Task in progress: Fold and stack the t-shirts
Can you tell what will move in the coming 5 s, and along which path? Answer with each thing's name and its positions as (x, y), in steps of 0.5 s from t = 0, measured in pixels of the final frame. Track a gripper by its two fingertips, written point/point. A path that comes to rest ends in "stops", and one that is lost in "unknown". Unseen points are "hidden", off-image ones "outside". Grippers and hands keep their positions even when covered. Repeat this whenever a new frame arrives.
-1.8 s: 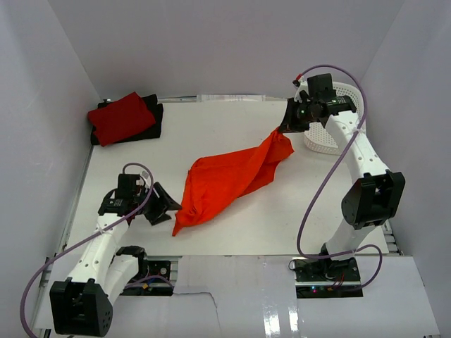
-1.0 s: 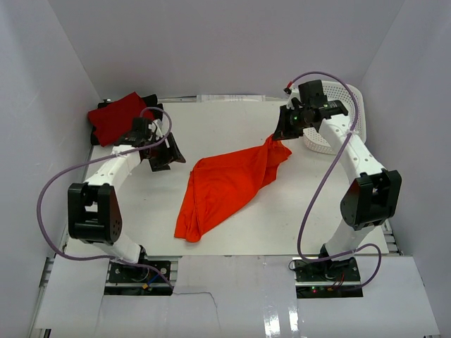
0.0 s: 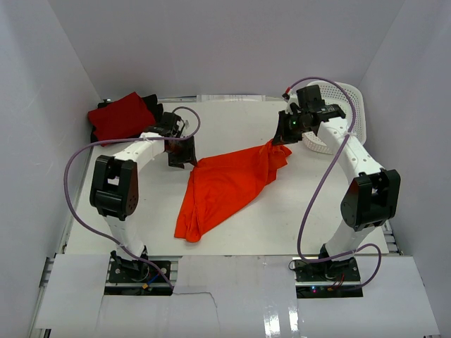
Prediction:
orange t-shirt: (225, 184) (225, 184) (225, 184) (221, 179) (212, 172) (191, 169) (186, 168) stops
robot's left gripper: (185, 167)/(197, 165) (189, 167)/(200, 166) (194, 169)/(200, 168) (199, 170)/(199, 170) (159, 121)/(159, 121) (130, 121)/(130, 121) (134, 126)/(134, 126) stops
robot's right gripper: (273, 144)/(273, 144) (273, 145)/(273, 145) (273, 145)/(273, 145) (273, 145)/(273, 145) (254, 169)/(254, 169) (249, 169)/(262, 165) (231, 196)/(238, 191) (219, 175)/(227, 170) (239, 170)/(246, 167) (247, 178)/(254, 178) (248, 177)/(254, 179)

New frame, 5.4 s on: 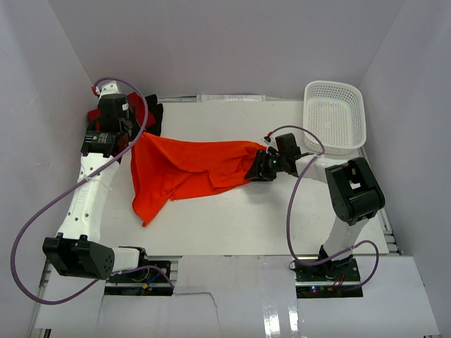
orange t-shirt: (185, 169) (185, 169) (185, 169) (184, 169) (194, 169) (244, 180) (277, 195) (264, 198) (262, 200) (273, 228) (247, 222)
robot's left gripper: (135, 127)/(135, 127) (135, 127)/(135, 127) (135, 127)/(135, 127) (135, 128)/(135, 128) (144, 129)/(144, 129) (132, 128)/(132, 128) (130, 131)/(130, 131) (114, 122)/(114, 122) (93, 127)/(93, 127) (73, 142)/(73, 142) (141, 149)/(141, 149)
robot's right gripper: (245, 177)/(251, 179) (247, 177)/(253, 179) (246, 179)/(250, 181) (249, 178)/(249, 178) (267, 123)/(267, 123) (313, 115)/(313, 115) (394, 137)/(394, 137) (385, 137)/(385, 137) (402, 148)/(402, 148) (440, 182)/(440, 182) (303, 129)/(303, 129)

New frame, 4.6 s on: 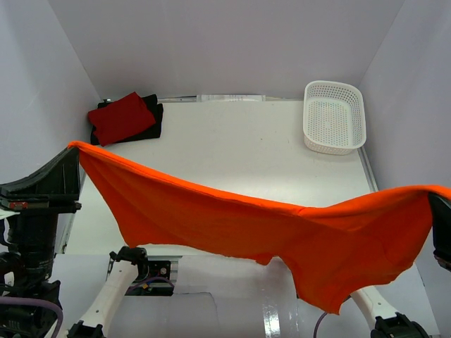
orange t-shirt: (275, 232) (241, 220) (225, 212) (223, 202) (222, 189) (222, 180) (222, 181) (222, 181) (219, 183) stops
robot's left gripper: (74, 142)/(74, 142) (146, 153)/(146, 153) (158, 143)/(158, 143) (154, 129)/(154, 129) (152, 123)/(152, 123) (154, 122)/(154, 122) (155, 126)/(155, 126) (155, 130)/(155, 130) (146, 133)/(146, 133) (147, 135)/(147, 135) (147, 137)/(147, 137)
robot's right gripper: (435, 179)/(435, 179) (297, 132)/(297, 132) (281, 127)/(281, 127) (280, 118)/(280, 118) (280, 106)/(280, 106) (278, 112)/(278, 112) (278, 114)/(278, 114) (280, 114)/(280, 114) (282, 124)/(282, 124) (284, 130)/(284, 130) (284, 136)/(284, 136)

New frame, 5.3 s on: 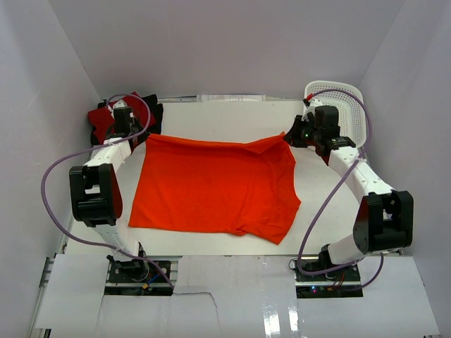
robot's left gripper: (145, 135)/(145, 135) (144, 135)/(144, 135) (145, 143)/(145, 143) (144, 144)/(144, 144) (143, 146)/(143, 146) (142, 148)/(142, 148) (143, 152)/(143, 152) (143, 159)/(143, 159) (138, 168)/(145, 163) (137, 144)/(144, 139) (150, 149)/(150, 148)
robot's right gripper: (285, 138)/(285, 138) (286, 140)/(286, 140) (282, 150)/(282, 150) (281, 159)/(281, 159) (283, 163)/(283, 163) (285, 163)/(285, 163) (286, 177)/(286, 177) (286, 185)/(286, 185) (280, 181)/(297, 183) (275, 164)/(289, 166) (270, 157)/(281, 158)

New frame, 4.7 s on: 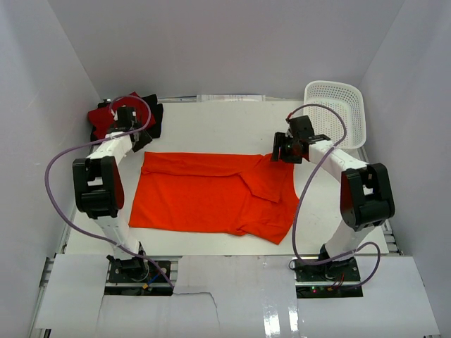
orange t-shirt: (219, 194) (219, 194) (220, 188) (220, 187) (220, 187) (219, 186) (217, 185) (215, 181) (217, 172) (218, 166) (218, 166)
robot's left gripper: (142, 146)/(148, 142) (151, 147)/(151, 147) (153, 151)/(153, 151) (149, 139)/(149, 139) (157, 146)/(157, 146) (159, 151)/(159, 151) (163, 158)/(163, 158) (162, 148)/(162, 148) (164, 139)/(164, 139) (163, 142)/(163, 142) (184, 114)/(184, 114)
robot's right gripper: (272, 160)/(285, 161) (275, 162)/(275, 162) (272, 150)/(272, 150) (272, 150)/(272, 150) (271, 150)/(271, 150) (271, 150)/(271, 150) (271, 150)/(271, 150) (271, 150)/(271, 150) (269, 131)/(269, 131) (274, 130)/(280, 132) (272, 147)/(281, 148)

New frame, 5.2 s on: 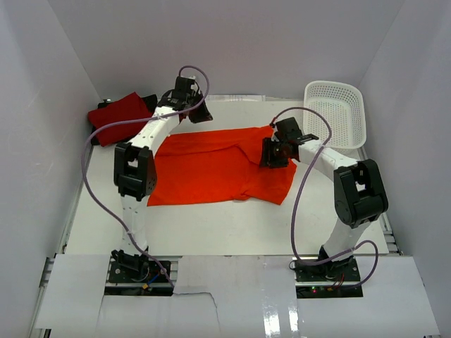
robot's left gripper: (211, 118)/(211, 118) (224, 123)/(224, 123) (232, 129)/(232, 129) (232, 142)/(232, 142) (231, 147)/(231, 147) stops
robot's right gripper: (260, 166)/(269, 167) (250, 168)/(259, 165) (248, 159)/(256, 155) (250, 160)/(255, 157) (249, 160)/(250, 160) (256, 144)/(267, 143) (245, 157)/(255, 155) (239, 163)/(247, 160) (241, 159)/(251, 157) (247, 159)/(256, 157) (248, 157)/(254, 156)

